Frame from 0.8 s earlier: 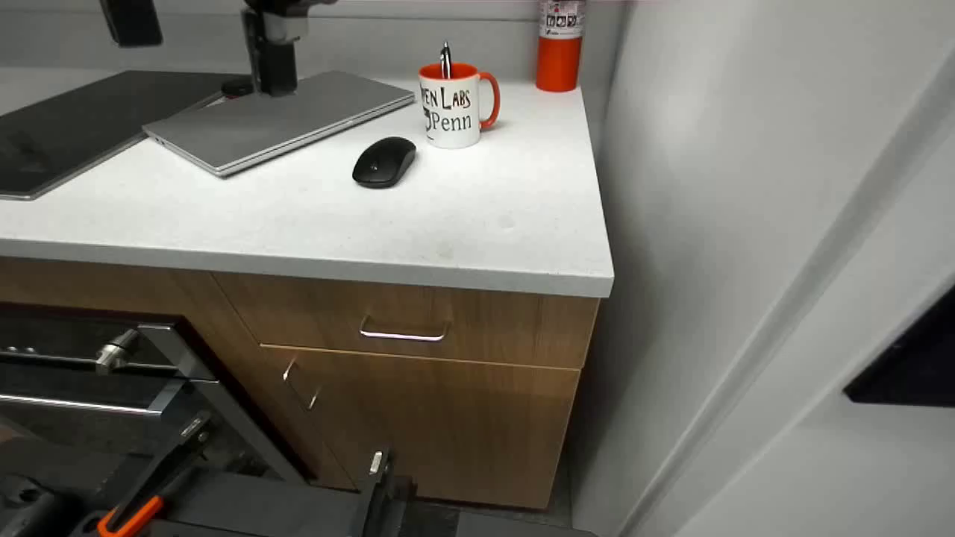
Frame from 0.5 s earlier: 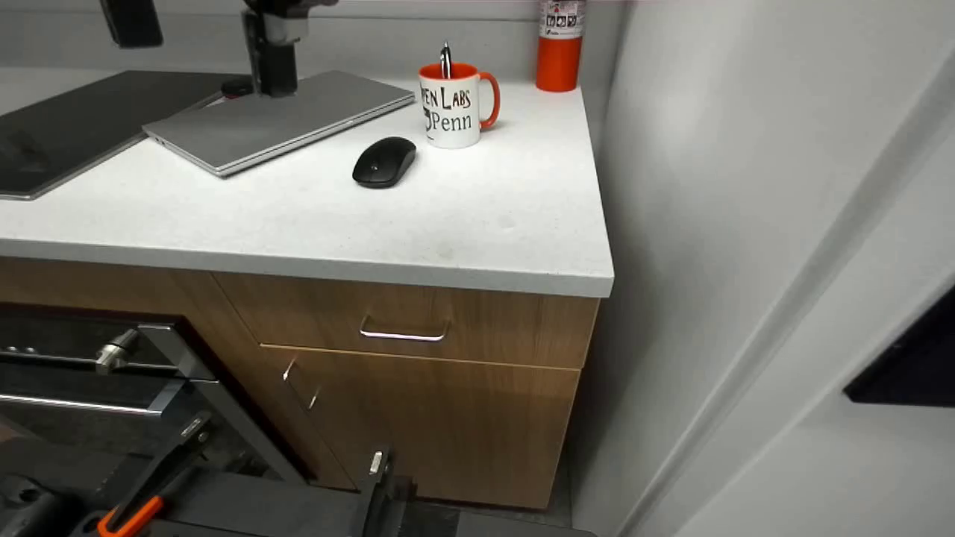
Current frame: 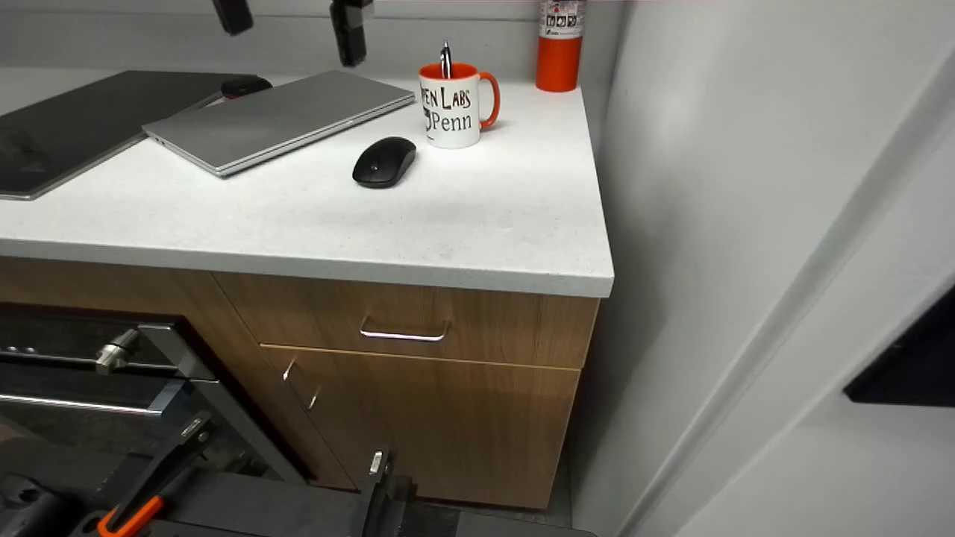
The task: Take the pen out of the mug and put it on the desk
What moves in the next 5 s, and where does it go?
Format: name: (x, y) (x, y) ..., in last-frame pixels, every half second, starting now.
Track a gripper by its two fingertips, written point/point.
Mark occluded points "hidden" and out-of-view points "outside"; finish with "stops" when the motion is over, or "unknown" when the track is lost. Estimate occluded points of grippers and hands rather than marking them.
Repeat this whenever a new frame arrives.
gripper: (352, 58)/(244, 30) (399, 64)/(316, 42) (400, 63)/(318, 42) (438, 45)/(367, 29) (459, 46)/(396, 33) (463, 51)/(403, 38) (464, 43)/(405, 32) (468, 46)/(410, 36) (470, 54)/(415, 45) (464, 59)/(435, 53) (460, 54)/(454, 53)

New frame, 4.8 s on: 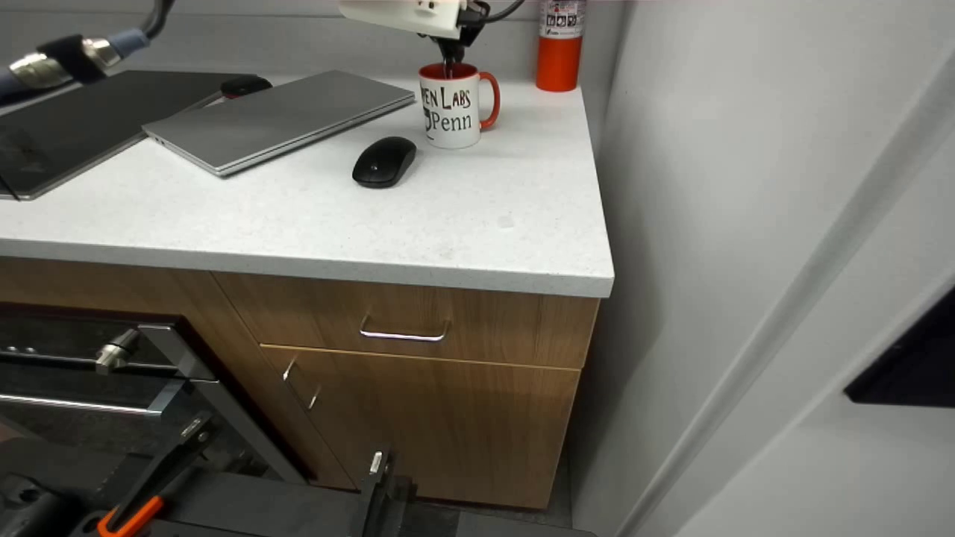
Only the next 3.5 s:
black pen: (451, 87) (448, 69) (446, 52) (445, 42) (475, 136) (484, 180) (503, 187) (512, 189)
gripper: (458, 57)/(449, 55) (462, 41)/(457, 40) outside outside (493, 101)/(485, 100) (507, 153)/(501, 152) (529, 149)/(510, 147) (551, 134)/(498, 130)

